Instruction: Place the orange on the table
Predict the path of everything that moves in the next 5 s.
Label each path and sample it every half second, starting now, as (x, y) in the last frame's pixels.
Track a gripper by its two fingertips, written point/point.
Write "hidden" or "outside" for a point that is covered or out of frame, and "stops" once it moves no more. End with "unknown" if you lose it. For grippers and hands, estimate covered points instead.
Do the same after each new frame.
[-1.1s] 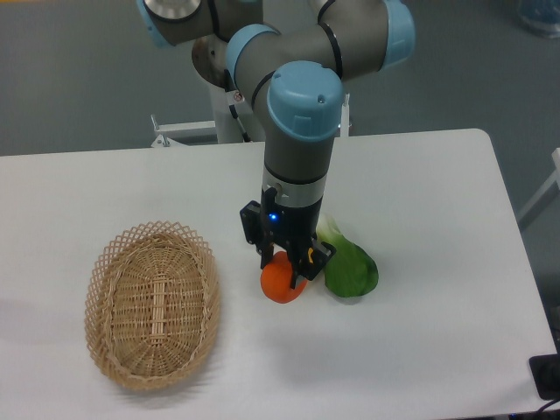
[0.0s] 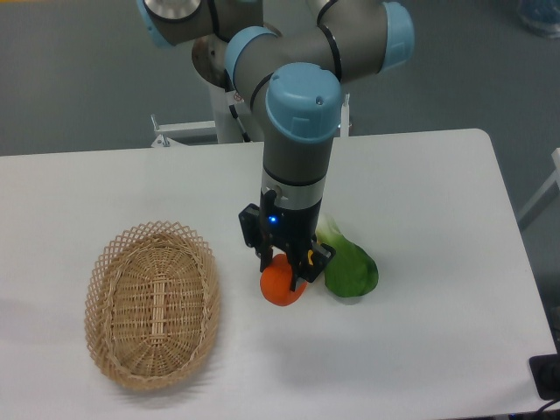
orange: (283, 281) (293, 308) (297, 330) (292, 333) (290, 330) (290, 331) stops
gripper: (291, 286)/(267, 271) (301, 316)/(276, 304) (315, 333)/(291, 322) (300, 339)/(276, 328) (302, 334)/(278, 323) (300, 334)/(276, 323) (300, 337)/(275, 324) (310, 339)/(266, 319) (313, 340)/(267, 319) (328, 325)/(277, 302) (390, 257)/(335, 229)

